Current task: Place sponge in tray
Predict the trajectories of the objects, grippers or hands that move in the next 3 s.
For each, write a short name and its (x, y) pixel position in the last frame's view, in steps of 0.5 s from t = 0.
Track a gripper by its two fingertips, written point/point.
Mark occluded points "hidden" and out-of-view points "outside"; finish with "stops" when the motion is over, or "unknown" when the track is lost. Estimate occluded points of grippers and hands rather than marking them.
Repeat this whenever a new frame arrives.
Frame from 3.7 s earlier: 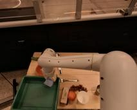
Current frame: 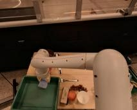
robot's right gripper: (47, 83)/(39, 82) (50, 83)/(35, 81) (50, 83)/(35, 80) stops

